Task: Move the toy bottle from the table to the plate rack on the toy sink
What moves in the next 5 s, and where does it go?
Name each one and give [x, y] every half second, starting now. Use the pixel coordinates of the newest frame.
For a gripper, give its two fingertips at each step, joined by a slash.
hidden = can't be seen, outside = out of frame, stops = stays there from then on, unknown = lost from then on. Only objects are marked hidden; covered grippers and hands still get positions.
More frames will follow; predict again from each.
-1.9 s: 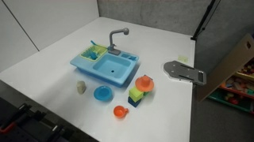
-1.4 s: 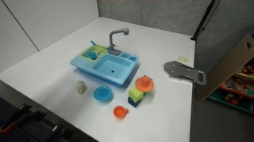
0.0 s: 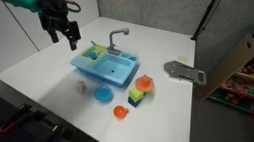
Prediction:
beige toy bottle: [81, 87] [81, 87] [81, 87] [81, 87] [81, 87] [81, 87] [81, 87] [81, 87] [81, 82] [81, 72] [81, 61]
gripper: [73, 50]/[57, 44] [76, 64]/[61, 57] [76, 66]/[60, 59] [79, 73]/[64, 67] [79, 83]/[65, 77] [82, 87]/[68, 81] [82, 87]/[69, 82] [85, 86]/[73, 82] [82, 85]/[78, 83] [82, 72]/[77, 70] [82, 57]/[77, 56]

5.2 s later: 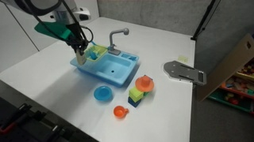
beige toy bottle: [81, 57] [81, 57] [83, 54] [84, 49] [87, 52] [87, 55] [87, 57] [89, 56] [91, 51] [94, 50] [95, 51]
gripper: [82, 55]/[77, 53] [81, 55]/[77, 53] [83, 52]/[78, 50] [85, 46]/[81, 44] [88, 50]/[85, 48] [88, 52]/[84, 50] [88, 55]/[85, 53] [89, 55]/[86, 53] [91, 48]/[88, 47] [95, 46]/[91, 45] [96, 50]/[92, 48]

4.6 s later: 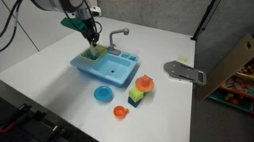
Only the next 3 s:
beige toy bottle: [94, 49] [95, 52] [95, 53] stops
gripper: [95, 47]/[92, 45] [96, 51]/[92, 49] [98, 52]/[93, 49] [101, 43]/[91, 38] [96, 31]/[85, 27] [91, 24]/[78, 20] [87, 11]/[69, 6]

